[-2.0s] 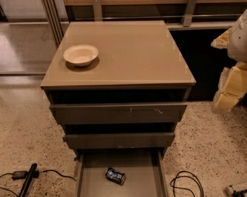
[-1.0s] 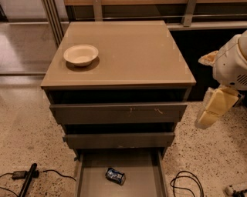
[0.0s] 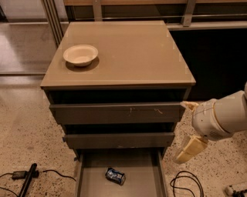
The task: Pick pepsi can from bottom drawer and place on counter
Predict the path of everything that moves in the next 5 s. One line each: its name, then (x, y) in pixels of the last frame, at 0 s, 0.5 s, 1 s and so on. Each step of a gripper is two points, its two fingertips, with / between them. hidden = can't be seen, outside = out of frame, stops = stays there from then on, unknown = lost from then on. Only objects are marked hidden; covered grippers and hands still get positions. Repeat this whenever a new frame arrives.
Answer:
robot gripper: (181, 104)/(176, 162) (176, 108)/(170, 167) (172, 117)/(162, 172) (169, 127)/(154, 176) (164, 131)/(149, 176) (159, 132)/(146, 176) (157, 133)/(145, 176) (150, 138)/(137, 178) (145, 143)/(132, 181) (142, 146)/(130, 183) (142, 147)/(130, 183)

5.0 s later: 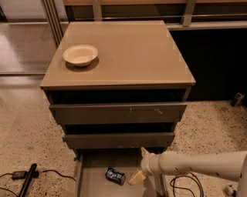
robot gripper: (142, 147)/(130, 183) (141, 148)/(130, 183) (140, 149)/(129, 183) (137, 150)/(125, 184) (135, 153)/(123, 185) (135, 154)/(123, 186) (135, 155)/(123, 186) (134, 157)/(122, 187) (131, 160)/(119, 189) (128, 162)/(116, 191) (125, 163)/(113, 190)

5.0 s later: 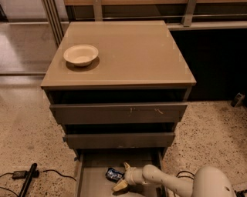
blue pepsi can: (115, 176) (115, 176) (115, 175) (115, 175) (115, 175) (119, 174) (123, 172) (129, 166) (135, 154) (140, 146) (141, 146)
robot gripper: (125, 163)/(113, 190) (121, 167)/(113, 184) (119, 169)/(113, 181) (119, 169)/(113, 180) (120, 169)/(113, 180) (123, 168)/(118, 179) (127, 166)/(122, 178) (132, 160)/(127, 173) (138, 148)/(133, 162) (142, 140)/(138, 154) (143, 139)/(139, 154)

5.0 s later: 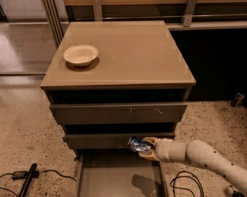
blue pepsi can: (141, 146) (147, 138) (152, 126) (157, 111) (162, 96) (158, 80) (154, 64) (148, 54) (136, 53) (131, 56) (132, 58)
robot gripper: (143, 139)/(139, 154) (149, 130)/(145, 146) (154, 117)/(150, 135) (159, 102)/(155, 121) (164, 87)/(161, 107) (161, 70)/(157, 91) (158, 54)/(153, 75) (153, 44)/(146, 63) (141, 43)/(134, 62) (137, 46)/(129, 63) (137, 48)/(129, 65)

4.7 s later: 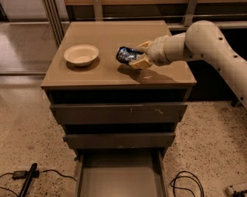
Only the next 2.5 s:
robot gripper: (137, 47)/(129, 64) (137, 49)/(129, 65) (137, 50)/(130, 65) (138, 50)/(130, 66) (139, 50)/(131, 68) (140, 50)/(131, 69)

